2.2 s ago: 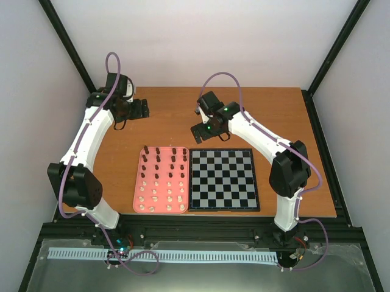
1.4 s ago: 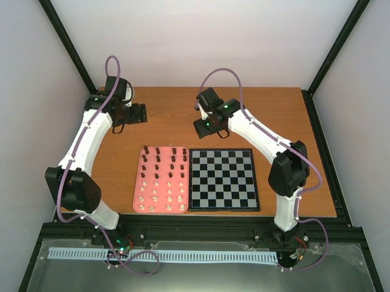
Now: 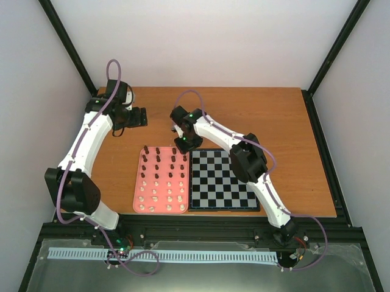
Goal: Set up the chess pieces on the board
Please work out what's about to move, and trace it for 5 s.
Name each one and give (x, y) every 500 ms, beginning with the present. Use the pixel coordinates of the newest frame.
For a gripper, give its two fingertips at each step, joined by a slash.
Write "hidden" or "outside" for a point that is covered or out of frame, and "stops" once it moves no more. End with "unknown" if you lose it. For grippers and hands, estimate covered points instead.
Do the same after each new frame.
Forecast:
dark chess rook: (184, 151) (184, 151) (184, 151) (186, 151) (190, 150) (224, 148) (242, 149) (246, 153) stops
robot's right gripper: (181, 153)/(188, 150) (181, 151)/(185, 149) (181, 153)/(186, 151) (183, 152)/(185, 151) (192, 148)/(193, 147) (228, 144)/(230, 144) (242, 151)/(244, 151) (246, 152)/(248, 152) (242, 154)/(251, 153) (231, 138)/(246, 137) (179, 143)/(191, 139)

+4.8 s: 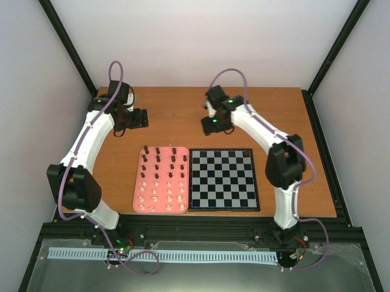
dark chess knight: (174, 151) (174, 151) (174, 151) (174, 151) (177, 147) (182, 140) (229, 145) (238, 152) stops
robot's left gripper: (128, 126)/(148, 123) (123, 128)/(143, 125) (120, 131)/(141, 128) stops
robot's right gripper: (204, 132)/(218, 129) (173, 147)/(185, 143) (169, 151)/(179, 147) (170, 151)/(177, 149) (172, 153)/(176, 151) (178, 144)/(179, 143) (231, 148)/(233, 148) (240, 153)/(241, 153) (239, 152)/(241, 152) stops

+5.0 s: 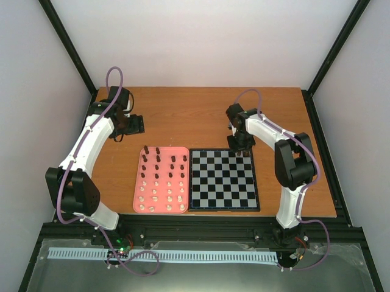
dark chess bishop: (158, 150) (158, 150) (158, 150) (158, 150) (158, 150) (158, 150) (158, 150) (161, 148) (186, 138) (224, 151) (232, 153)
robot's left gripper: (120, 132)/(141, 129) (121, 133)/(142, 129) (121, 133)/(142, 129) (115, 135)/(136, 131) (110, 137)/(131, 131) (111, 140)/(132, 134) stops
robot's right gripper: (235, 151)/(242, 150) (200, 135)/(212, 131) (165, 147)/(175, 142) (157, 150)/(165, 146) (153, 149)/(161, 146) (155, 151)/(161, 148) (156, 151)/(160, 149) (157, 150)/(159, 149) (189, 131)/(191, 131) (225, 149)/(227, 149) (231, 150)/(233, 150)

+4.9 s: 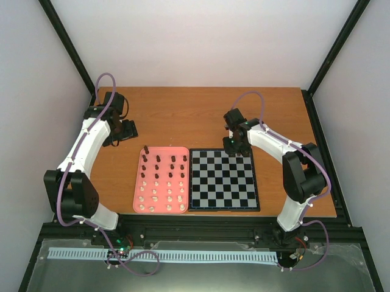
tall dark chess piece: (146, 150) (146, 150) (146, 150) (146, 150) (146, 150) (146, 150) (146, 150) (146, 150) (146, 150) (159, 144) (177, 137)
robot's left gripper: (111, 141)/(132, 135) (111, 141)/(132, 135) (111, 140)/(132, 134) (112, 140)/(133, 134) (113, 141)/(133, 134) (118, 144)/(136, 139) (133, 151)/(146, 148) (139, 149)/(150, 147) (143, 149)/(150, 148) (147, 149)/(148, 148) (151, 138)/(152, 138)
robot's right gripper: (231, 150)/(233, 150) (231, 151)/(233, 151) (230, 151)/(234, 151) (228, 150)/(236, 149) (198, 136)/(209, 132) (183, 148)/(192, 144) (200, 131)/(211, 129) (206, 129)/(216, 127) (210, 129)/(220, 127) (211, 131)/(221, 129) (214, 129)/(225, 128)

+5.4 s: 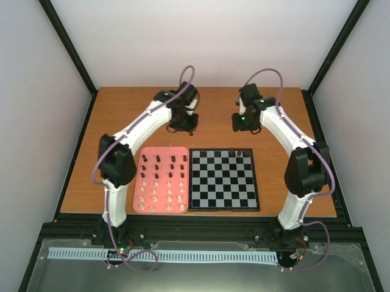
tall dark chess piece: (191, 131) (211, 144) (215, 149) (218, 151) stops
robot's left gripper: (190, 130)/(192, 131) (218, 148)/(220, 149) (217, 151)/(218, 151) (218, 150)/(219, 150) (217, 150)/(218, 150) (217, 150)/(219, 151) (215, 152)/(221, 155) (210, 148)/(224, 154) (170, 118)/(186, 120) (137, 152)/(150, 150) (140, 157)/(149, 155)
robot's right gripper: (234, 127)/(245, 127) (250, 125)/(262, 126) (252, 127)/(263, 128) (252, 126)/(263, 127) stops

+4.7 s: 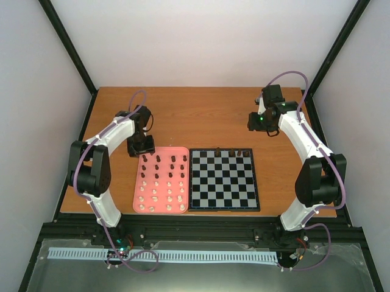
tall dark chess piece: (144, 158) (144, 158) (144, 158) (145, 158) (150, 140) (213, 139) (227, 146) (226, 149) stops
robot's left gripper: (139, 156)/(151, 154) (141, 158)/(149, 156) (142, 158)/(148, 157) (144, 157)/(145, 157) (151, 136)/(152, 136) (219, 143)/(220, 143) (226, 146)/(227, 146) (226, 149)/(226, 149) stops

